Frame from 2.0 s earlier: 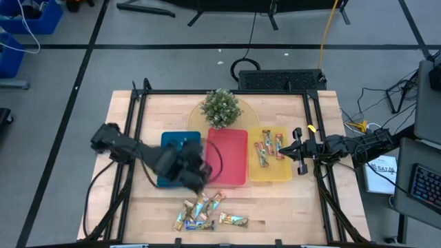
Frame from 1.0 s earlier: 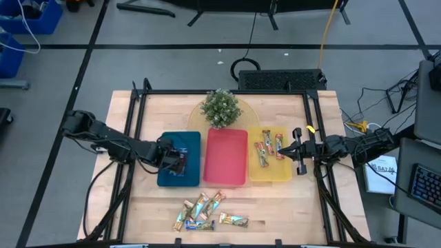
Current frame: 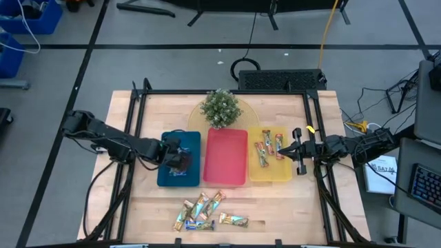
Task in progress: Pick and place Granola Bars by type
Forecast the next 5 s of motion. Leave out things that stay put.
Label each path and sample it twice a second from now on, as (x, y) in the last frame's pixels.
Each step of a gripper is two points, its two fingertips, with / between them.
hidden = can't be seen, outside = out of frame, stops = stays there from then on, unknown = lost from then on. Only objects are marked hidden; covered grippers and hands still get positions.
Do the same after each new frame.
robot's left gripper: (177, 153)/(187, 157) (208, 181)/(211, 191) (209, 220)/(209, 231) (203, 225)/(203, 236) (200, 221)/(200, 231) (199, 224)/(199, 229) (202, 222)/(201, 227) (183, 157)/(186, 160) (172, 158)/(176, 159) (170, 157)/(173, 157) (176, 153)/(180, 154)

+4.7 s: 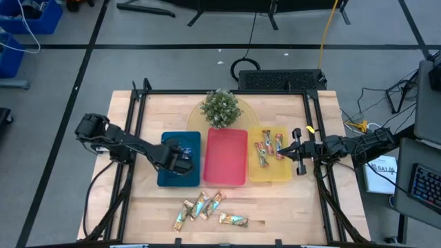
robot's left gripper: (172, 154)/(176, 155) (176, 150)/(181, 152) (168, 152)/(178, 155) (176, 144)/(186, 150) (191, 201)/(193, 213) (201, 201)/(204, 213) (203, 202)/(207, 212) (194, 207)/(198, 218) (194, 209)/(194, 223) (174, 173)/(174, 184) (169, 169)/(169, 170)

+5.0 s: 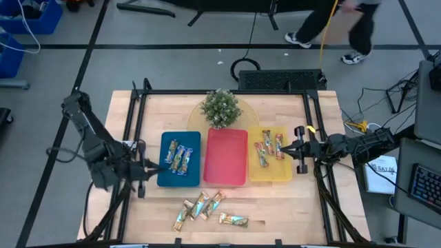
robot's left gripper: (169, 169)/(169, 170) (162, 173)/(162, 173) (161, 159)/(161, 159) (164, 165)/(164, 165) (169, 162)/(169, 162) (174, 150)/(174, 150) (175, 141)/(175, 143) (175, 142)/(175, 144) (176, 147)/(176, 149) stops
robot's right gripper: (280, 149)/(280, 149) (283, 147)/(283, 147) (281, 154)/(281, 154) (268, 158)/(268, 158) (246, 162)/(246, 162) (235, 183)/(235, 183) (228, 222)/(227, 219) (214, 221)/(211, 211) (214, 216)/(210, 208) (217, 209)/(212, 203) (218, 204)/(214, 198)

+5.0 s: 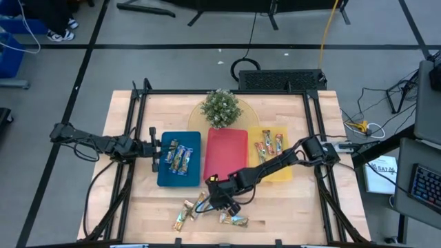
light teal granola bar: (214, 205) (216, 207) (206, 172) (214, 162) (222, 152) (224, 152) (223, 150) (216, 157) stops
robot's right gripper: (218, 204)/(214, 198) (219, 208)/(217, 206) (211, 173)/(211, 171) (224, 151)/(225, 150) (221, 153)/(223, 152) (223, 153)/(224, 153) (220, 153)/(221, 152) (216, 154)/(221, 151) (227, 152)/(229, 147) (235, 150)/(235, 150) (262, 140)/(262, 140)

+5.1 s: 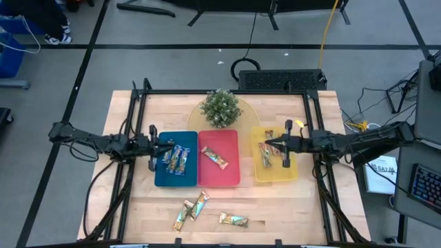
robot's left gripper: (175, 145)/(175, 147) (179, 162)/(180, 164) (177, 212)/(178, 214) (183, 232)/(186, 234) (181, 217)/(189, 224) (178, 218)/(185, 225) (179, 218)/(185, 225) (181, 220)/(184, 224) (188, 218)/(190, 221) (209, 169)/(211, 172) (211, 145)/(211, 148)
robot's right gripper: (265, 141)/(265, 141) (270, 138)/(270, 138) (271, 138)/(271, 138) (271, 144)/(271, 144) (271, 147)/(271, 147) (271, 147)/(271, 147) (270, 147)/(270, 147) (270, 147)/(270, 147) (270, 148)/(270, 148) stops

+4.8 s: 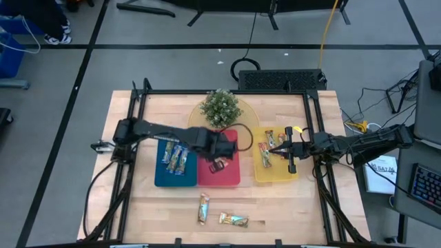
robot's left gripper: (210, 150)/(212, 154) (213, 141)/(210, 143) (217, 145)/(214, 146) (210, 151)/(207, 152) (210, 154)/(207, 155) (213, 149)/(207, 151) (220, 151)/(212, 154) (224, 196)/(223, 199) (216, 204)/(216, 205) (207, 218)/(213, 224) (200, 205)/(211, 213)

